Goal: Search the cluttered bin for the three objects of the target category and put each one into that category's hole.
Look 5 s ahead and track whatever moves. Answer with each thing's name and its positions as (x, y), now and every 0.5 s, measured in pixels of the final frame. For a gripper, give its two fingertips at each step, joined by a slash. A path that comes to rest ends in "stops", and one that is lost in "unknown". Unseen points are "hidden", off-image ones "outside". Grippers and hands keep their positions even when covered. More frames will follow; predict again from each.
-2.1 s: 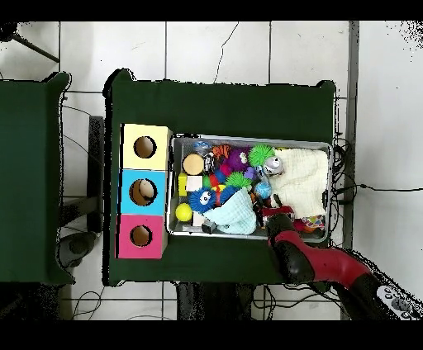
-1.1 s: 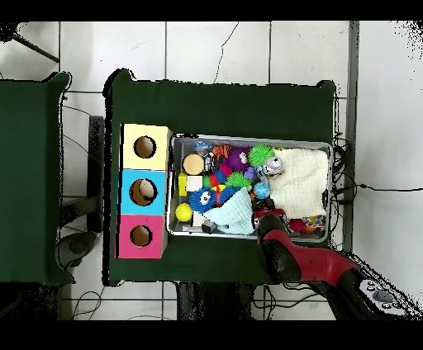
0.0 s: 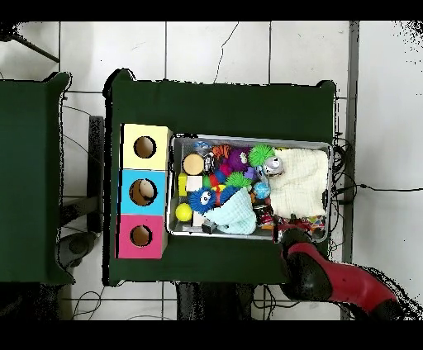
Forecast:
crushed silver can: (273, 166) (273, 166) (273, 166) (273, 166) (274, 165) (276, 162) stops
gripper: (282, 217)/(295, 216) (284, 218)/(297, 217) (279, 215)/(292, 214) (264, 208)/(277, 206) (254, 185)/(267, 184) (258, 166)/(271, 166) (263, 158)/(276, 157) (261, 159)/(273, 159) (258, 161)/(271, 161) (257, 162)/(269, 162) (255, 160)/(268, 158)

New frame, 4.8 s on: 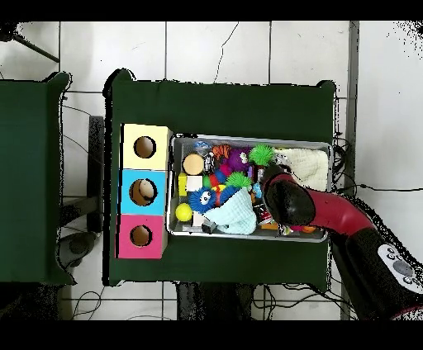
gripper: (258, 161)/(271, 160) (251, 163)/(264, 160) (245, 163)/(257, 156) (244, 165)/(255, 157) (242, 165)/(251, 156) (235, 165)/(244, 155) (236, 165)/(245, 155) (242, 166)/(252, 156) (251, 167)/(260, 158) (247, 168)/(257, 159) (249, 173)/(257, 164)

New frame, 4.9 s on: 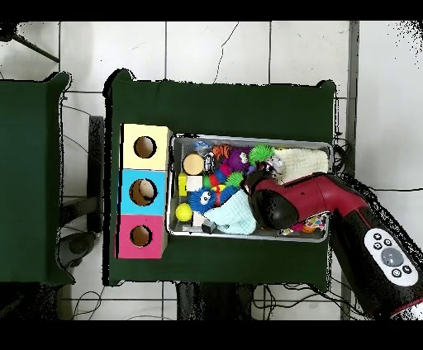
crumpled clear blue plastic bottle: hidden (265, 179) (266, 180) (267, 183) (270, 186) (272, 188) stops
gripper: (248, 171)/(257, 162) (250, 179)/(258, 170) (256, 183)/(265, 174) (259, 186)/(268, 177) (266, 191)/(275, 182) (274, 194)/(282, 185) (270, 195)/(278, 185) (267, 194)/(274, 184) (268, 194)/(275, 184) (273, 196)/(281, 186) (282, 199)/(290, 189)

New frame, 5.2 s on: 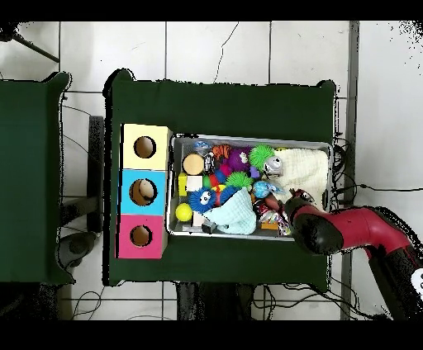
gripper: (282, 199)/(291, 190) (282, 199)/(290, 189) (281, 198)/(290, 189) (276, 197)/(284, 187) (270, 197)/(278, 187) (268, 197)/(276, 187) (270, 197)/(278, 188) (272, 198)/(279, 188) (272, 198)/(280, 189) (275, 200)/(284, 190) (278, 195)/(279, 194)

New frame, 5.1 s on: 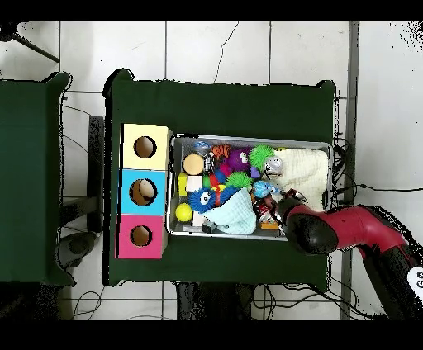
crumpled clear blue plastic bottle: (273, 189) (272, 188) (270, 187) (270, 187) (270, 187) (270, 187) (270, 187) (271, 190) (272, 194) (270, 197) (261, 198)
gripper: (278, 196)/(280, 194) (270, 198)/(279, 189) (266, 197)/(274, 187) (266, 197)/(274, 187) (270, 192)/(270, 192) (270, 192)/(270, 192) (270, 192)/(270, 192) (271, 195)/(271, 195) (272, 200)/(272, 200) (271, 204)/(271, 204) (262, 204)/(262, 204)

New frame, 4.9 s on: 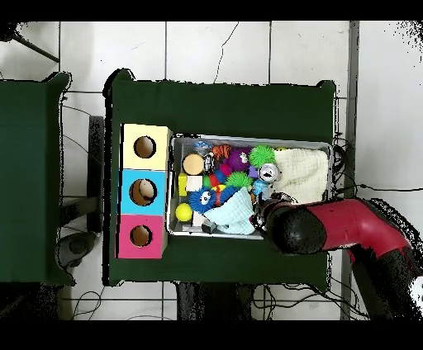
crumpled clear blue plastic bottle: (266, 199) (240, 197) (221, 199) hidden hidden hidden hidden hidden hidden hidden (159, 165)
gripper: (264, 205)/(264, 205) (236, 203)/(236, 203) (211, 209)/(211, 209) (185, 210)/(185, 210) (177, 204)/(177, 204) (179, 198)/(179, 198) (184, 194)/(184, 194) (172, 185)/(172, 185) (165, 177)/(165, 177) (164, 172)/(164, 172) (153, 162)/(153, 162)

